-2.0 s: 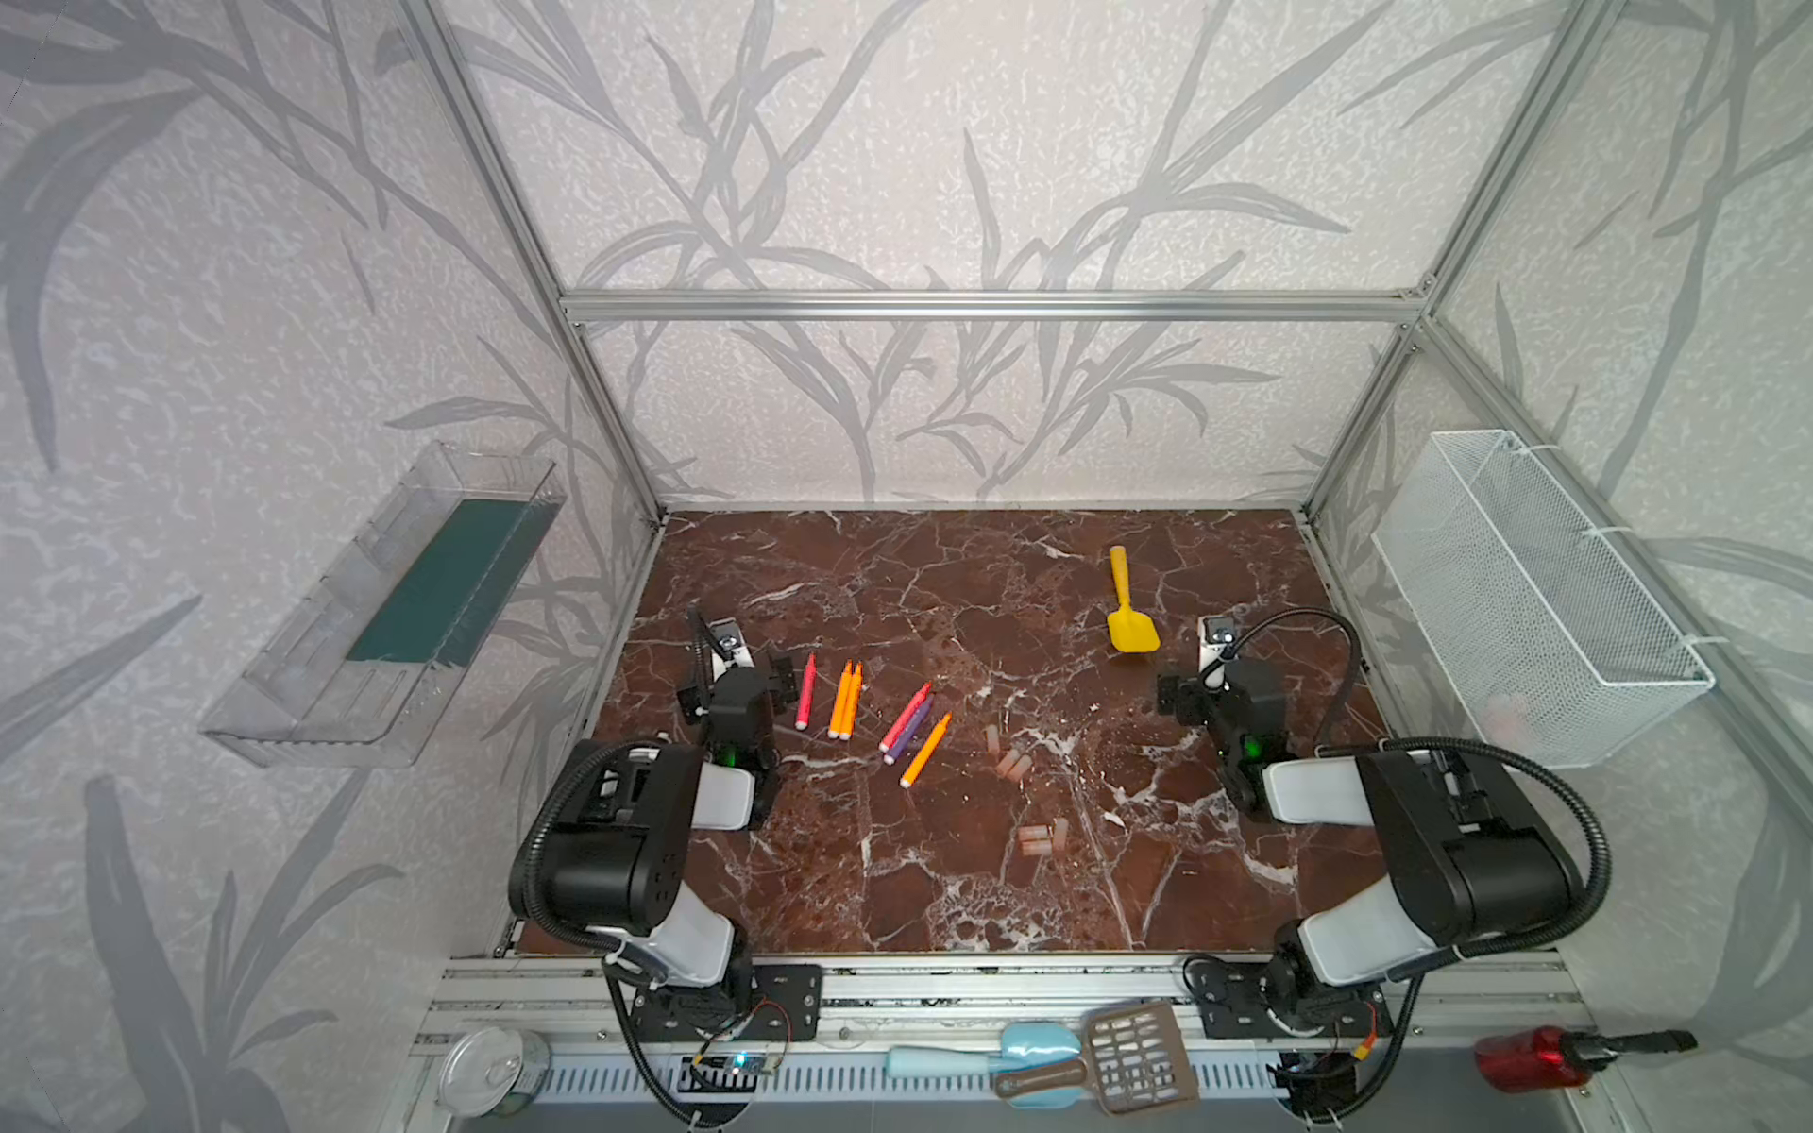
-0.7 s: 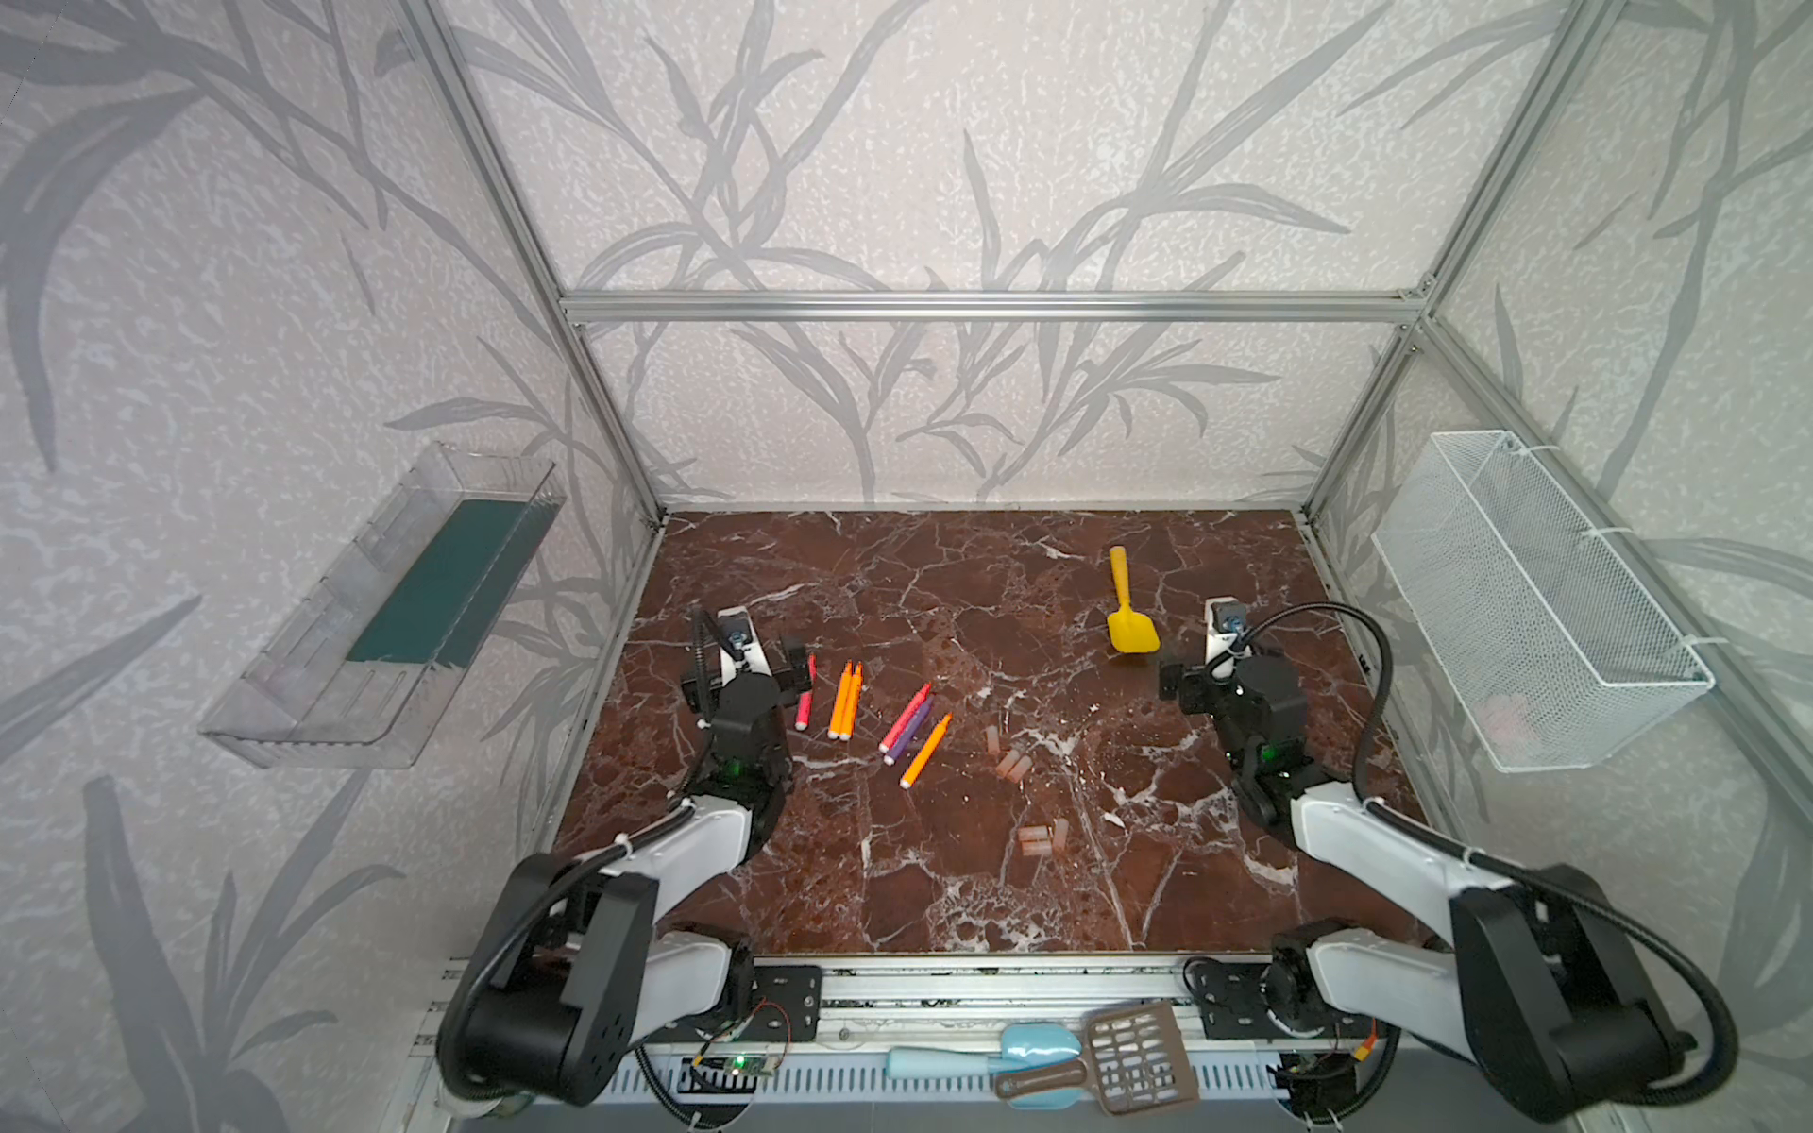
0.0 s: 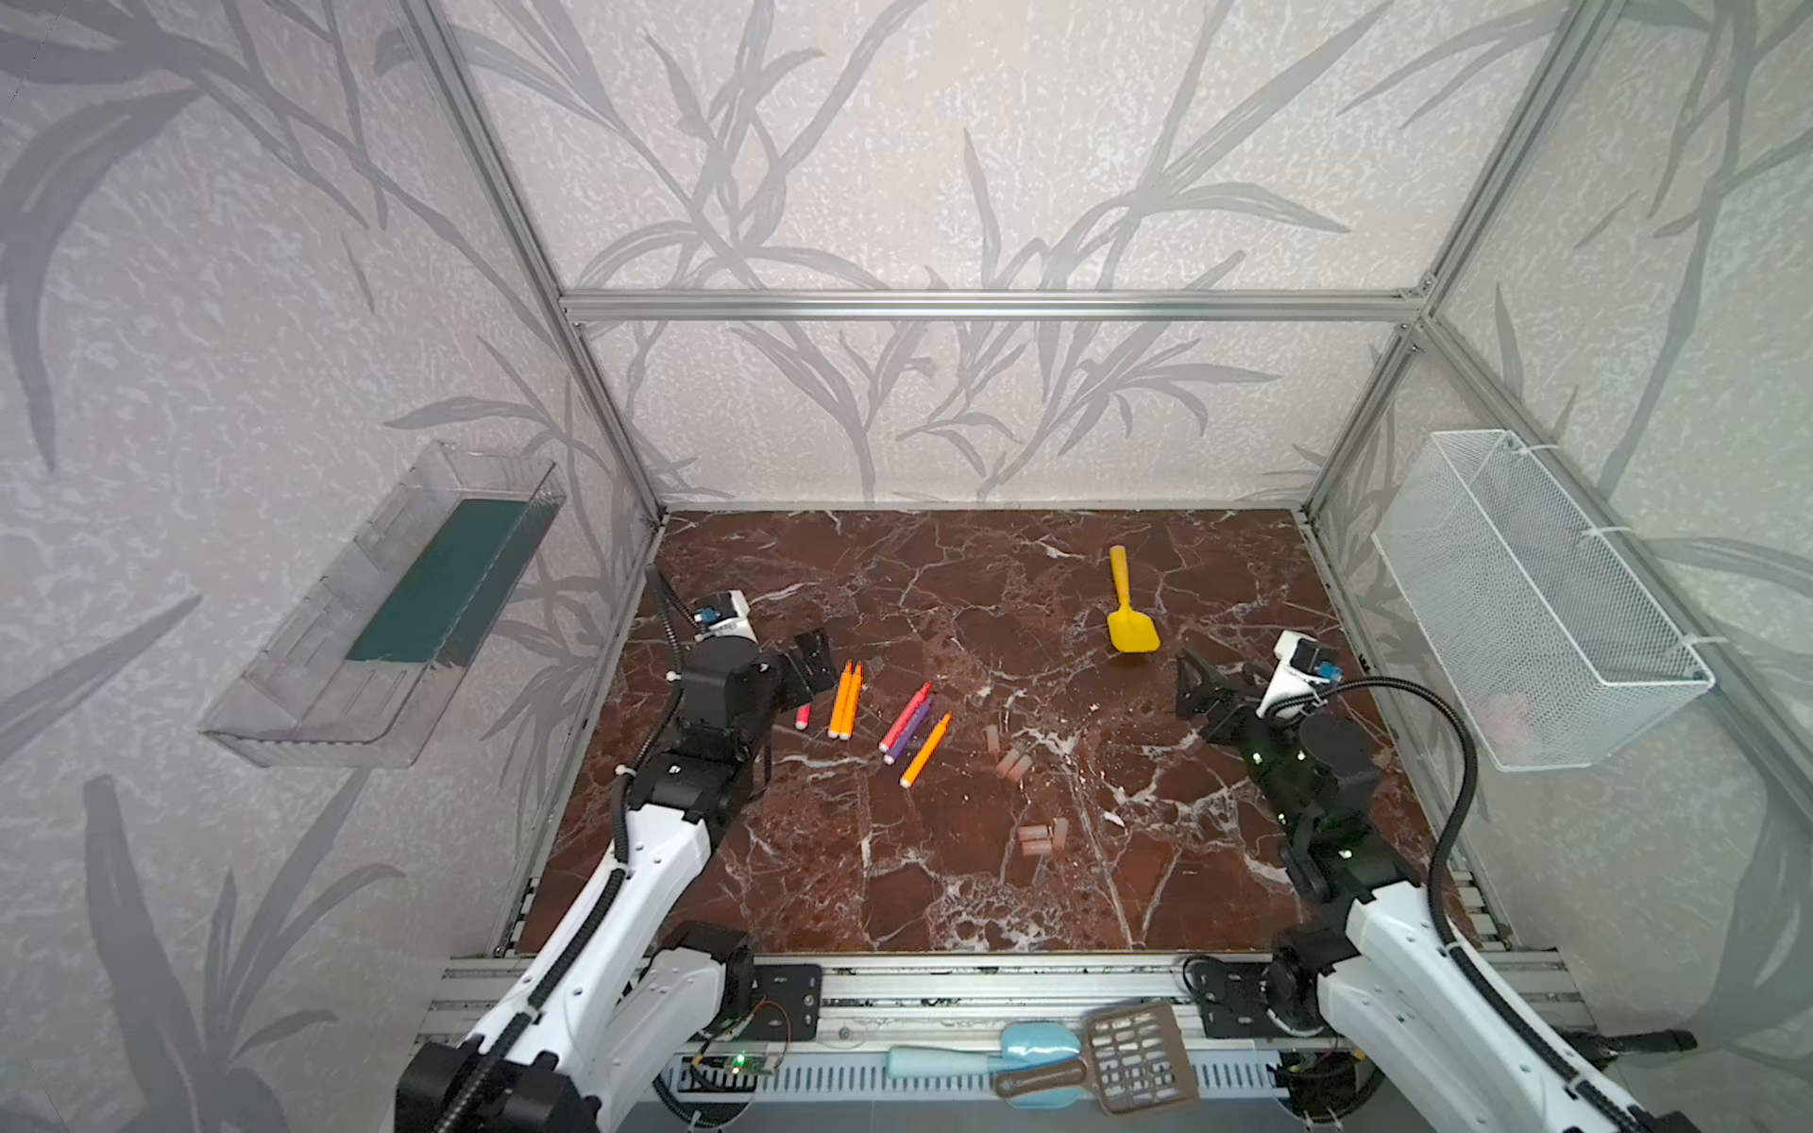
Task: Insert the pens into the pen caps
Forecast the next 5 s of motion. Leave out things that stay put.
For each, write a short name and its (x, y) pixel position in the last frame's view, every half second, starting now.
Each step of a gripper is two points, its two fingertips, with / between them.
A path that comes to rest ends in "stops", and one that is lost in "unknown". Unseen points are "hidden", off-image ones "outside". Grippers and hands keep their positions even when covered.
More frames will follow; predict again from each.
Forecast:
orange pen: (926, 751) (926, 751) (926, 751) (926, 751) (926, 751) hidden hidden hidden (935, 674) (956, 698) (990, 737)
left gripper: (793, 637)/(824, 632) (802, 654)/(830, 649) (881, 711)/(904, 705) (895, 731)/(924, 745) (912, 740)/(942, 753) (916, 743)/(940, 753) (921, 745)/(938, 753) (922, 725)/(940, 731) (923, 705)/(942, 709) (945, 715)/(964, 719) (981, 745)/(999, 750)
right gripper: (1181, 657)/(1229, 666) (1170, 657)/(1215, 671) (1173, 680)/(1198, 666) (1167, 680)/(1193, 660) (1167, 680)/(1193, 660) (1167, 680)/(1193, 660) (1167, 680)/(1193, 660) (1120, 686)/(1154, 671) (1073, 692)/(1115, 681) (1040, 698)/(1082, 687) (1016, 704)/(1054, 690)

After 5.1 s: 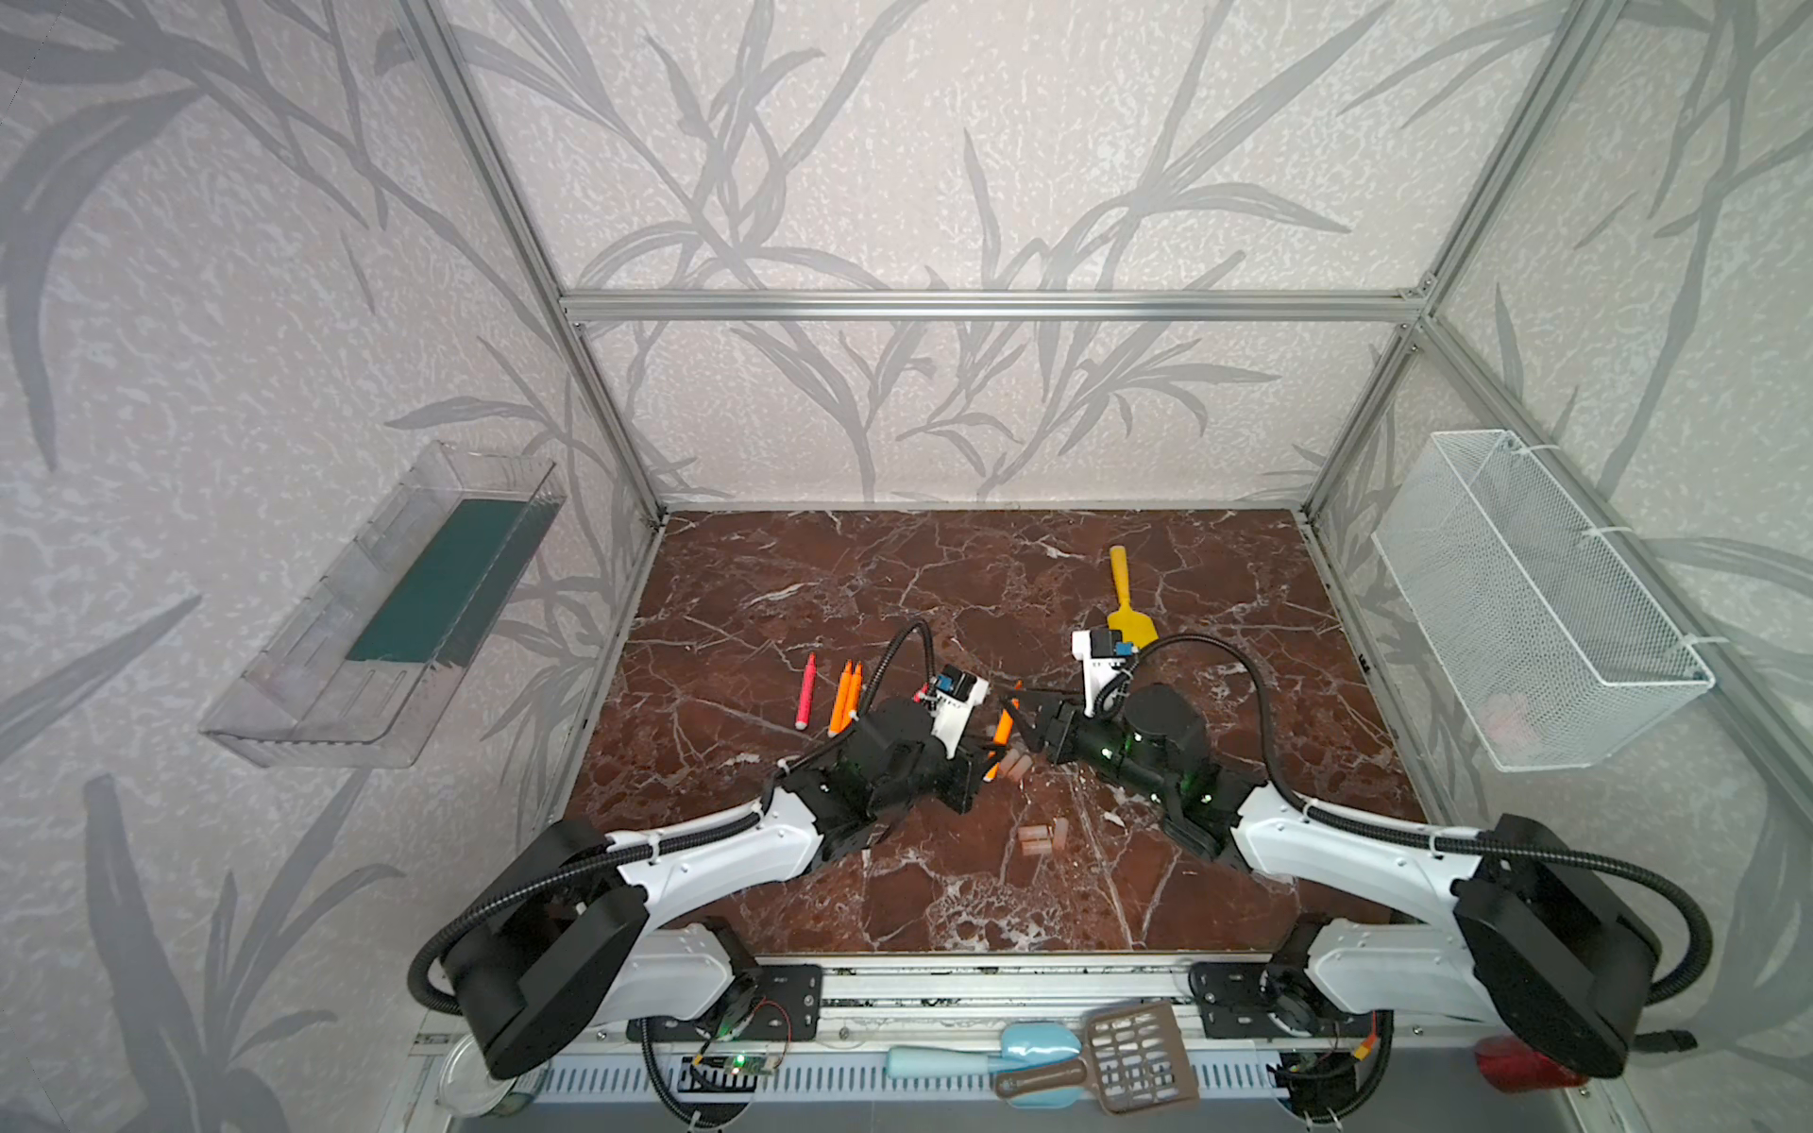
orange pen: (997, 745) (1016, 737) (1015, 734) (986, 731) (950, 725) (928, 720) stops
left gripper: (989, 751)/(1006, 756) (1002, 746)/(1019, 755) (999, 743)/(1016, 752) (973, 741)/(992, 748) (939, 738)/(959, 743) (919, 737)/(939, 740) stops
right gripper: (1011, 705)/(1048, 691) (1012, 716)/(1037, 704) (1007, 726)/(1027, 713) (999, 724)/(1028, 710) (1014, 733)/(1051, 720) (1049, 764)/(1080, 756) (1025, 762)/(1053, 754) (1013, 763)/(1040, 754) stops

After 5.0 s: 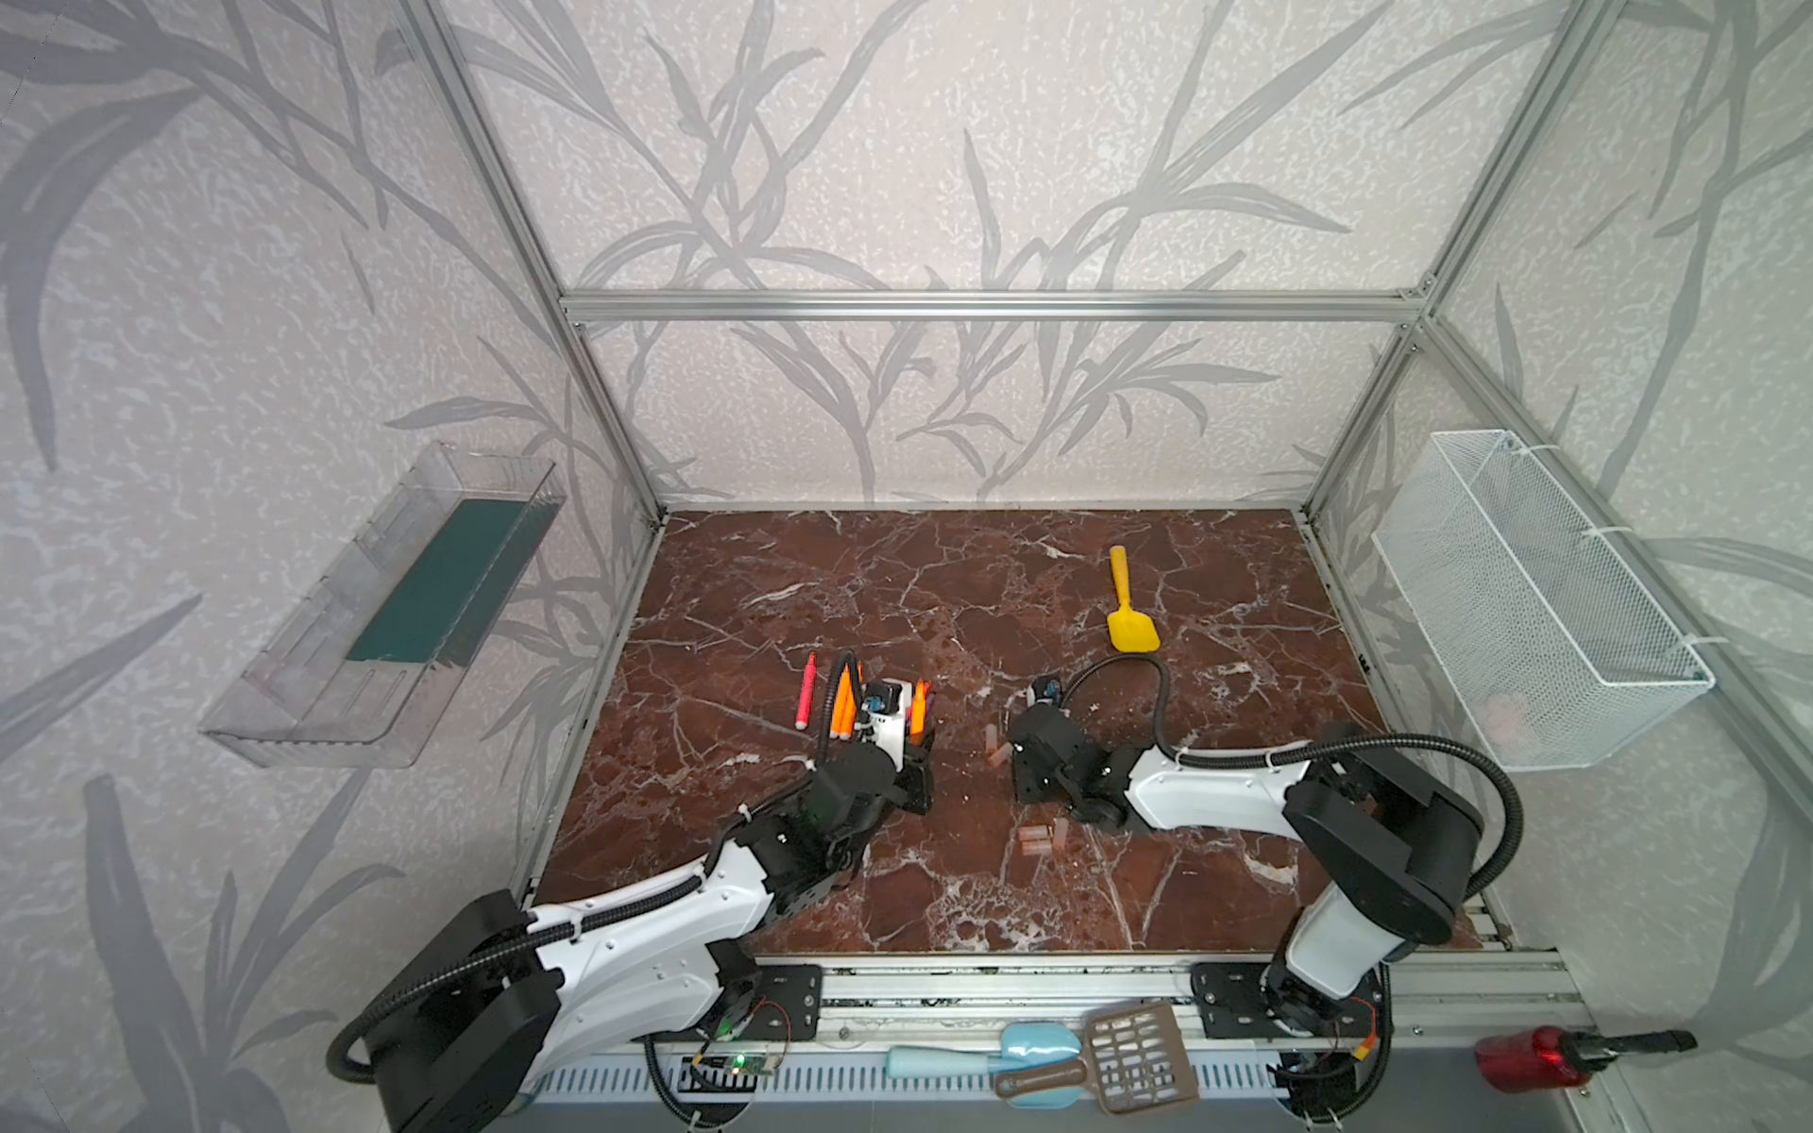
orange pen: (918, 722) (915, 723) (907, 729) (931, 748) (973, 753) stops
left gripper: (909, 739)/(929, 742) (907, 740)/(926, 743) (899, 746)/(918, 748) (922, 761)/(942, 765) (964, 763)/(985, 769) stops
right gripper: (1014, 768)/(1031, 762) (1009, 765)/(1023, 765) (1014, 762)/(1027, 761) (1042, 744)/(1054, 741) (1062, 717)/(1074, 713) (1037, 703)/(1048, 697) (1003, 692)/(1015, 686) (988, 681)/(999, 675) (981, 684)/(993, 679) stops

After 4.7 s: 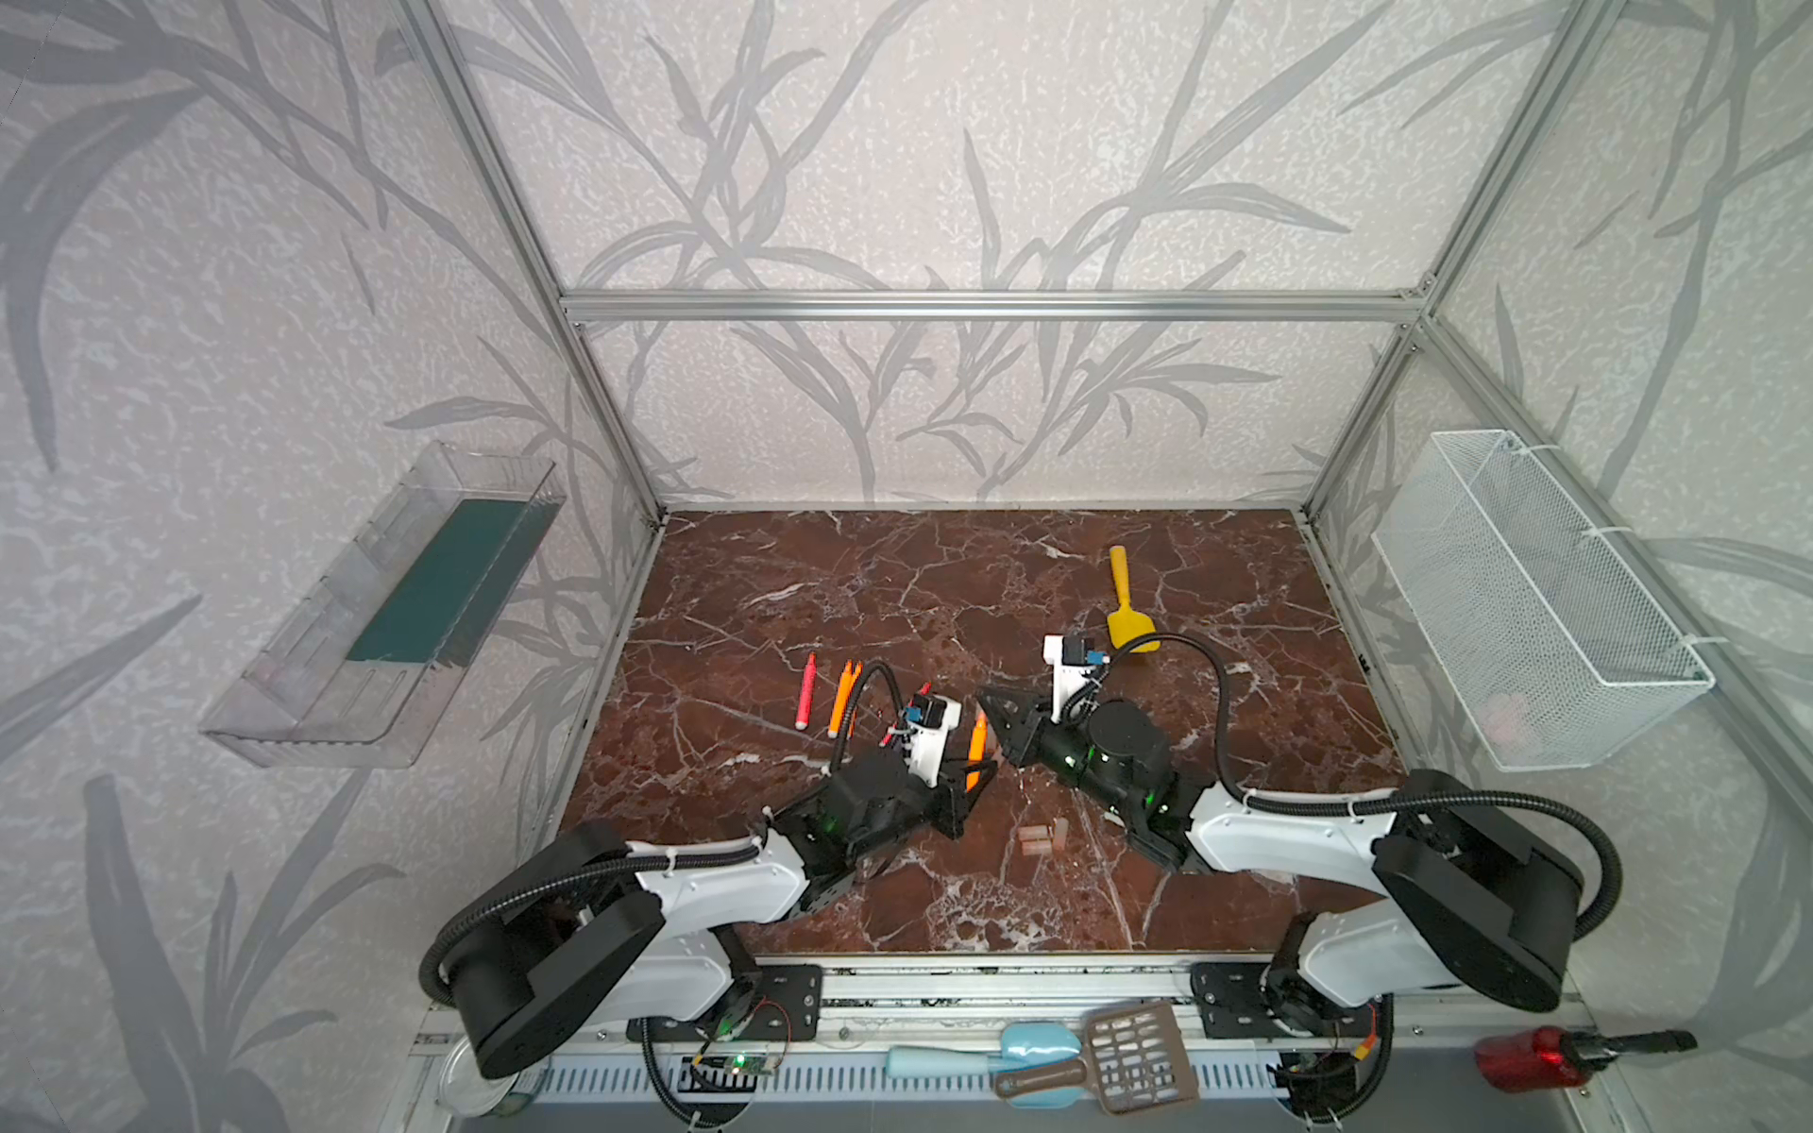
translucent pink pen cap: hidden hidden (987, 686) (1000, 706) (1015, 723) (1018, 724) (1020, 722) hidden hidden hidden hidden
left gripper: (969, 762)/(992, 768) (974, 757)/(999, 763) (969, 739)/(992, 745) (979, 753)/(1002, 761) (990, 771)/(1013, 777) (993, 772)/(1015, 778) (994, 771)/(1017, 776) (998, 761)/(1022, 766) (999, 759)/(1023, 766) (996, 773)/(1019, 782) (994, 787)/(1017, 796)
right gripper: (977, 697)/(989, 691) (984, 694)/(996, 689) (989, 723)/(1020, 709) (999, 716)/(1030, 702) (1005, 711)/(1036, 700) (1004, 713)/(1033, 702) (1003, 716)/(1029, 705) (1008, 707)/(1028, 696) (1010, 705)/(1026, 694) (1008, 722)/(1022, 711) (1006, 742)/(1020, 734)

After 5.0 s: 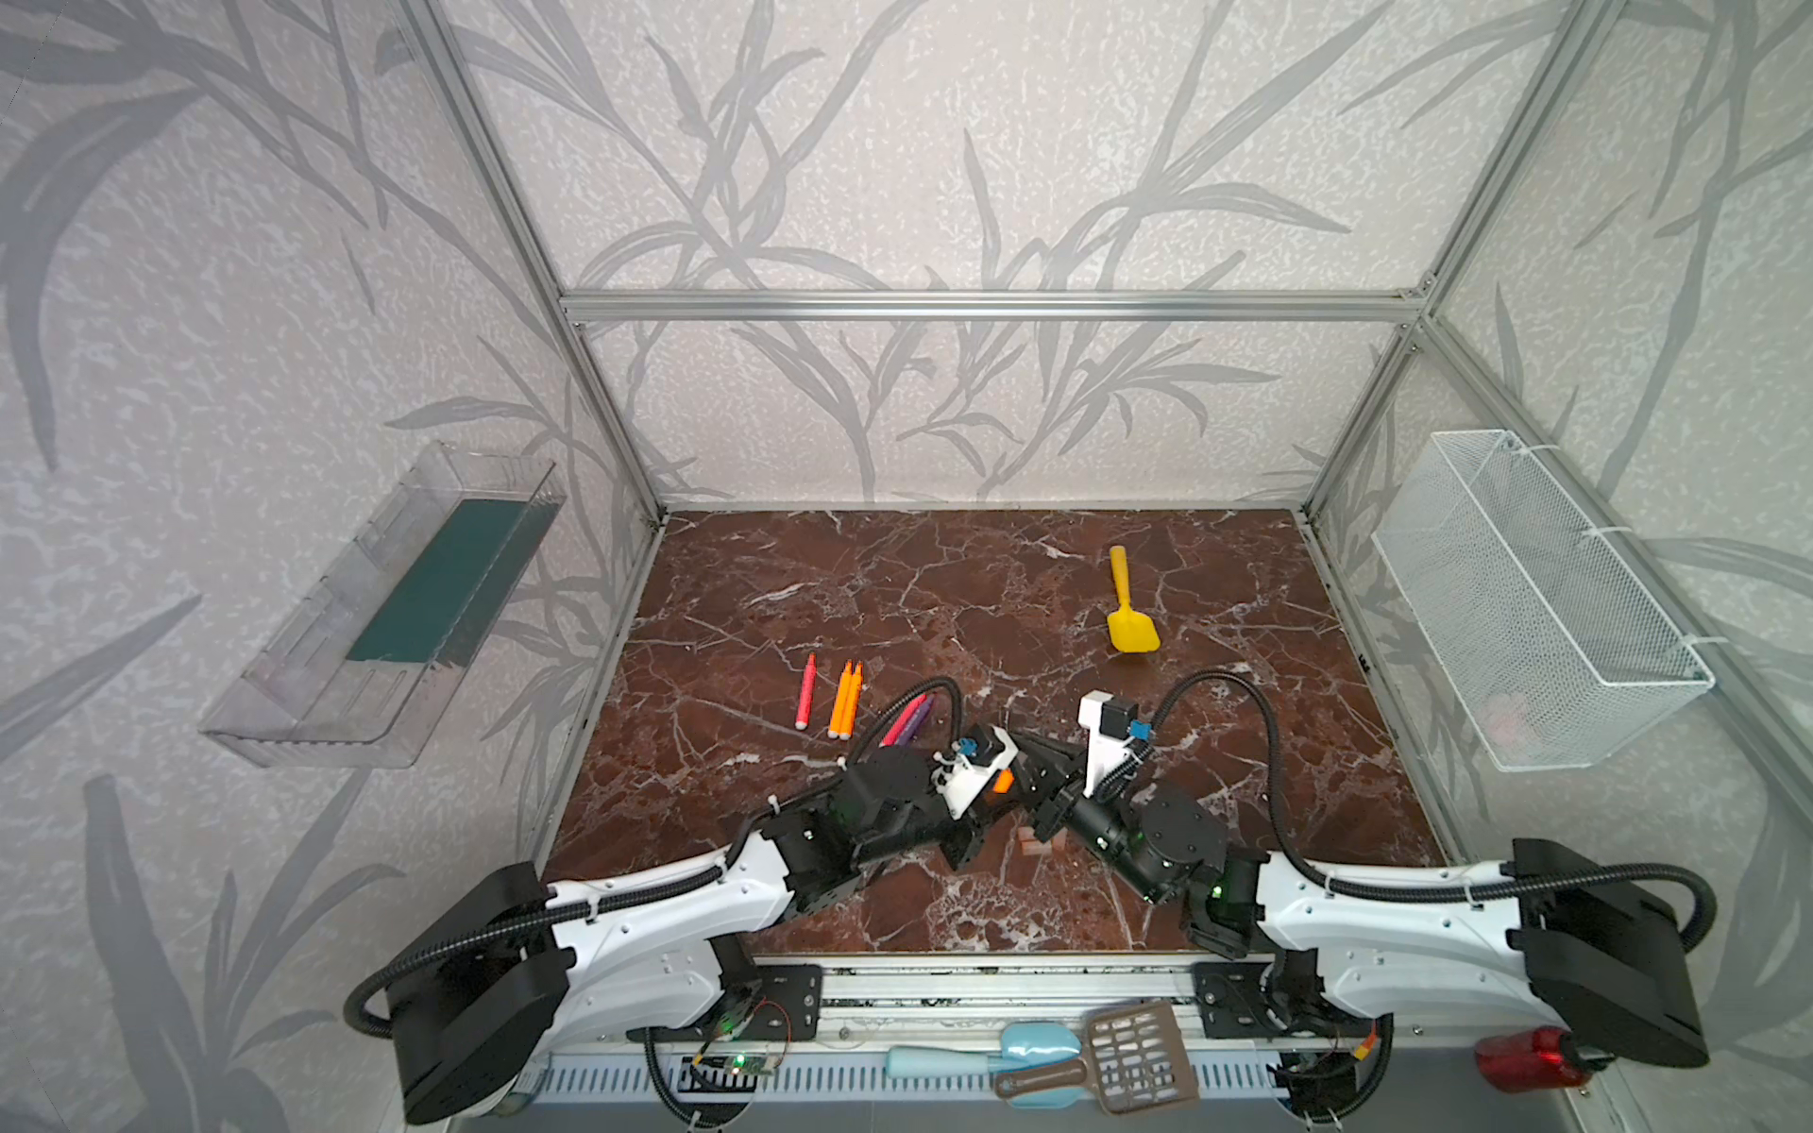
orange pen: (1003, 776) (997, 787) (994, 776) (963, 722) hidden hidden (756, 700) stops
translucent pink pen cap: hidden hidden hidden (972, 688) hidden hidden hidden hidden hidden (731, 677) (731, 677)
left gripper: (994, 787)/(1017, 796) (989, 796)/(1011, 804) (986, 787)/(1009, 796) (952, 736)/(974, 742) (835, 715)/(855, 722) (736, 698)/(753, 703) (747, 701)/(764, 688) (743, 690)/(770, 673) (740, 679)/(775, 657) (842, 697)/(862, 684) (893, 720)/(918, 717)
right gripper: (1006, 742)/(1020, 734) (1000, 753)/(1014, 745) (994, 739)/(1009, 731) (983, 745)/(1020, 748) (1086, 722)/(1119, 717) (1174, 703)/(1202, 692) stops

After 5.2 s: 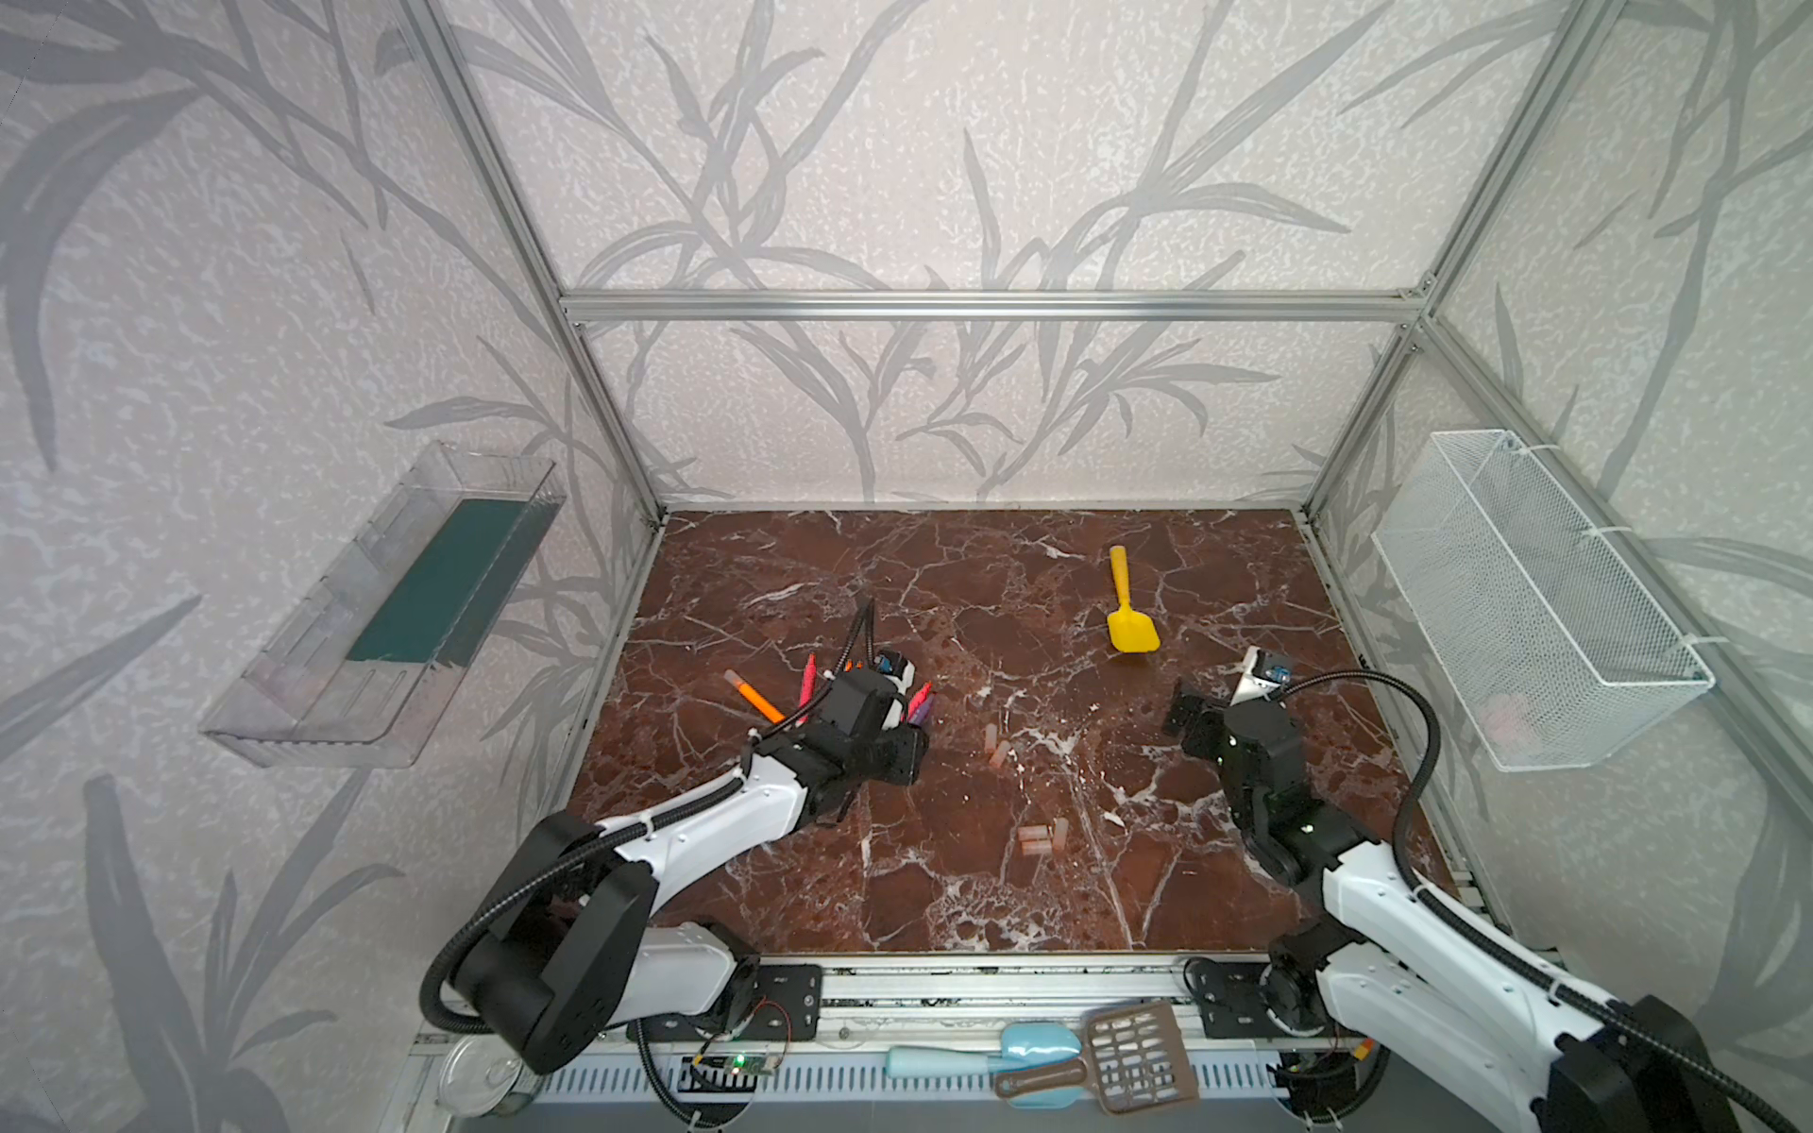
purple pen: (909, 731) (909, 731) (909, 731) hidden (952, 697) (986, 731) (1002, 750) (1009, 748) (1009, 748) (924, 711) (881, 708)
left gripper: (895, 722)/(926, 734) (895, 722)/(926, 736) (897, 725)/(929, 736) (902, 727)/(922, 736) (931, 708)/(950, 714) (974, 734)/(991, 740) (993, 751)/(1010, 757) (997, 754)/(1015, 760) (997, 756)/(1017, 762) (915, 722)/(935, 725) (873, 722)/(892, 722)
right gripper: (1167, 705)/(1195, 691) (1167, 705)/(1195, 691) (1167, 705)/(1195, 691) (1169, 705)/(1198, 691) (1118, 705)/(1155, 707) (1035, 721)/(1072, 717) (1000, 719)/(1033, 708) (1008, 718)/(1030, 709) (1006, 722)/(1025, 711) (1009, 711)/(1045, 705) (1034, 756)/(1068, 748)

